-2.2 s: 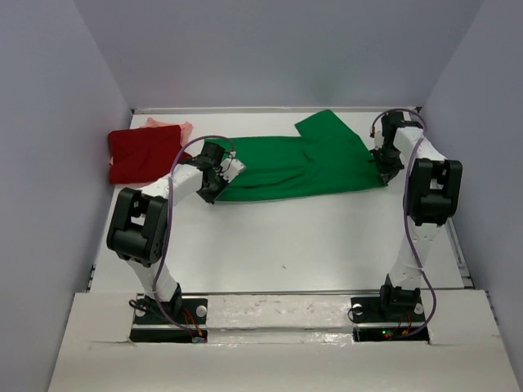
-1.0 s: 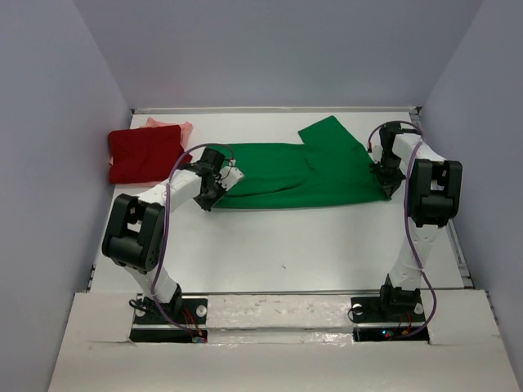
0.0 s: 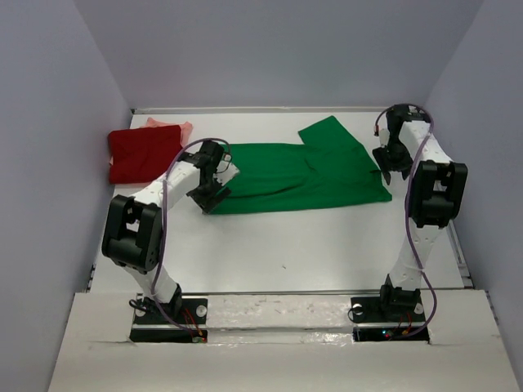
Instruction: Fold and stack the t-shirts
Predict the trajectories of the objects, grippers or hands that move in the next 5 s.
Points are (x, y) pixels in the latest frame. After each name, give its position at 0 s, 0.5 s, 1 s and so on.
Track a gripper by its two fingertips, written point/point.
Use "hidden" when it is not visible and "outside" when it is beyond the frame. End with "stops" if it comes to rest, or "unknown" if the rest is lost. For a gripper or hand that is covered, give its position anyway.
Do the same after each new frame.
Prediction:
robot's left gripper: (190, 194)/(205, 211) (205, 175)/(213, 184) (210, 187)/(215, 193) (210, 191)/(214, 197) (210, 192)/(214, 199) (211, 197)/(213, 199) (212, 193)/(212, 193) (212, 187)/(214, 190) (211, 188)/(215, 195) (213, 195)/(217, 202) (212, 195)/(216, 201)

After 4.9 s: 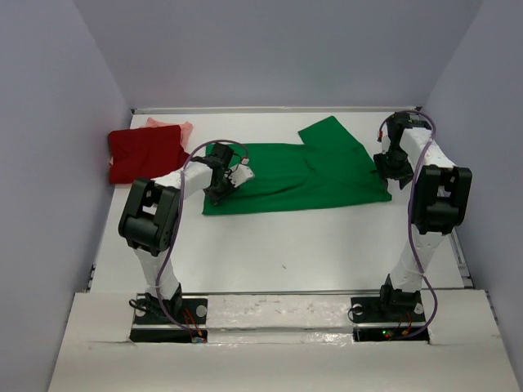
robot's left gripper: (212, 195)/(216, 201) (211, 194)/(215, 200) (212, 191)/(215, 196) (212, 191)/(216, 197) (214, 196)/(214, 196) (215, 192)/(215, 192) (214, 177)/(214, 177) (212, 183)/(212, 183) (214, 179)/(214, 179) stops

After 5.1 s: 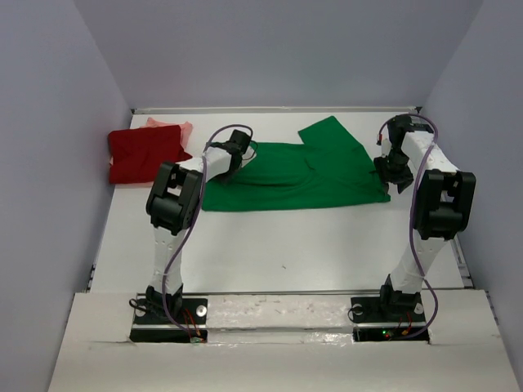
robot's left gripper: (213, 177)/(213, 177) (202, 161)/(217, 178) (194, 161)/(210, 179) (174, 150)/(194, 165) (165, 160)/(191, 171) (146, 171)/(174, 178) (144, 173)/(172, 179) (146, 175)/(174, 182) (147, 175)/(174, 182) (150, 174)/(178, 181) (172, 170)/(198, 180)
robot's right gripper: (387, 195)/(400, 193) (386, 196)/(400, 194) (382, 191)/(395, 189) (350, 174)/(360, 169) (297, 184)/(302, 177) (264, 190)/(265, 180) (259, 197)/(260, 187) (258, 196)/(259, 187) (258, 191)/(261, 180) (265, 156)/(269, 143) (360, 115)/(374, 108)

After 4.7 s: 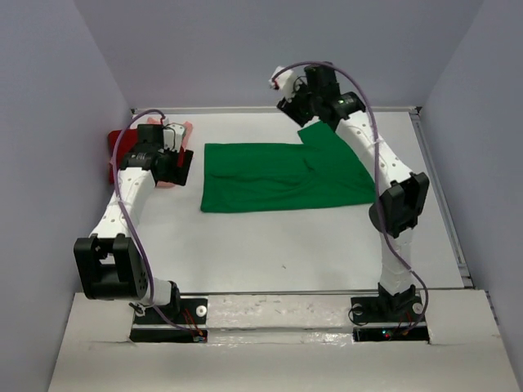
robot's left gripper: (155, 171)/(182, 178) (182, 161)/(206, 171) (202, 140)/(222, 148) (201, 146)/(220, 150) (196, 145)/(215, 146) (202, 146)/(218, 146) (206, 147)/(215, 147) (212, 148)/(212, 148) (213, 148)/(213, 148) (211, 150)/(211, 150) (211, 152)/(211, 152)
robot's right gripper: (293, 116)/(302, 102) (369, 131)/(384, 126) (362, 142)/(375, 139) (362, 147)/(374, 145) (361, 152)/(373, 149) (362, 153)/(373, 150) (362, 153)/(373, 150) (361, 153)/(372, 150) (353, 139)/(363, 137) (351, 148)/(361, 147) (358, 143)/(367, 142)

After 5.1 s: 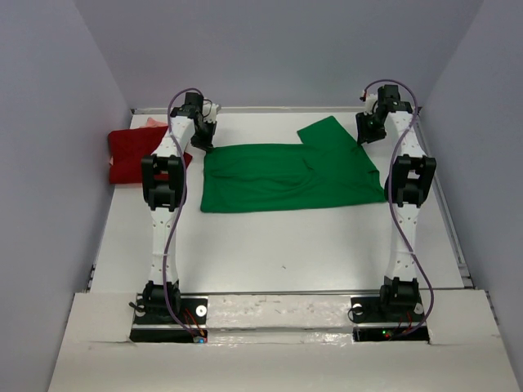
green t-shirt: (297, 171) (297, 171) (297, 171) (296, 170) (294, 170) (293, 170) (293, 173) (294, 177) (296, 181) stops
robot's left gripper: (211, 152)/(211, 152) (211, 152)/(211, 152) (212, 152)/(212, 152) (213, 148)/(213, 148) (213, 134)/(213, 134) (210, 144)/(210, 144) (208, 144)/(208, 144) (206, 152)/(206, 152) (206, 167)/(206, 167) (206, 177)/(206, 177) (209, 187)/(209, 187)
robot's right gripper: (358, 143)/(367, 142) (355, 144)/(363, 143) (357, 144)/(357, 144) (357, 144)/(357, 144) (363, 129)/(363, 129) (365, 142)/(365, 142) (370, 143)/(370, 143) (374, 144)/(374, 144) (372, 164)/(372, 164) (371, 178)/(371, 178) (371, 180)/(371, 180)

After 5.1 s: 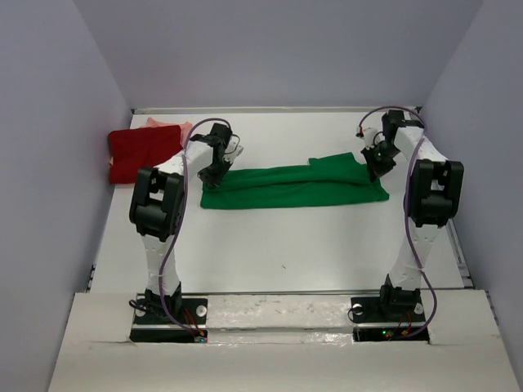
green t-shirt: (297, 185) (297, 185) (299, 185) (297, 185) (295, 181) (283, 185) (270, 190) stops
robot's left gripper: (209, 187)/(209, 187) (206, 184)/(208, 185) (192, 176)/(210, 191) (189, 175)/(207, 192) (190, 180)/(208, 198) (203, 205)/(220, 224) (217, 216)/(231, 236) (219, 198)/(234, 220) (236, 191)/(248, 213) (246, 212)/(254, 233) (243, 212)/(252, 232)
robot's right gripper: (371, 181)/(371, 181) (370, 186)/(370, 186) (368, 185)/(374, 183) (367, 187)/(375, 183) (361, 174)/(370, 171) (334, 151)/(348, 144) (309, 148)/(323, 138) (323, 138)/(341, 126) (354, 125)/(377, 112) (365, 150)/(389, 136) (365, 156)/(390, 143)

